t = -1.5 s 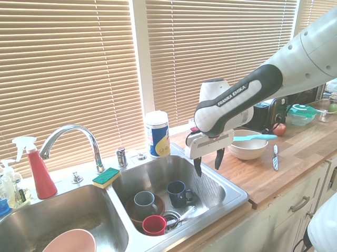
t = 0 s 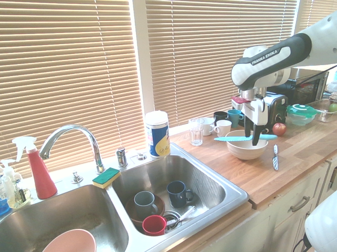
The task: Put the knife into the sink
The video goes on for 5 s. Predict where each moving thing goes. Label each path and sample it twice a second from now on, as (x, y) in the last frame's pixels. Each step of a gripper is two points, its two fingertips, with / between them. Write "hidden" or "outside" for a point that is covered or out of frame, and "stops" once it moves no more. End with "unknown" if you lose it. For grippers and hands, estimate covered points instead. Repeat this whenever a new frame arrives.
turquoise knife: (246, 138) (246, 138) (246, 138) (245, 138) (244, 137) (243, 136) (233, 124) (211, 131) (183, 159) (165, 188) (165, 195)
robot gripper: (247, 137)/(254, 145) (248, 135)/(253, 143) (248, 133)/(252, 141) (249, 135)/(251, 142) (250, 137)/(252, 143) (249, 137)/(251, 143) (238, 128)/(238, 132) (218, 137)/(215, 140) (191, 165)/(186, 169) (173, 196)/(169, 199) (176, 203)/(170, 206)

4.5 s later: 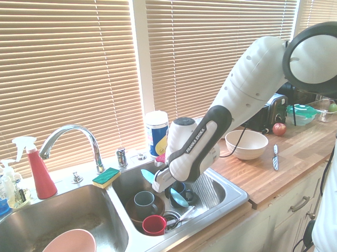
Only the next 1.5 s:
turquoise knife: (165, 187) (165, 195) (166, 202) (166, 208)
robot gripper: (173, 195)/(168, 198) (176, 202)/(170, 206) (179, 209)/(172, 213) (181, 215)/(173, 219)

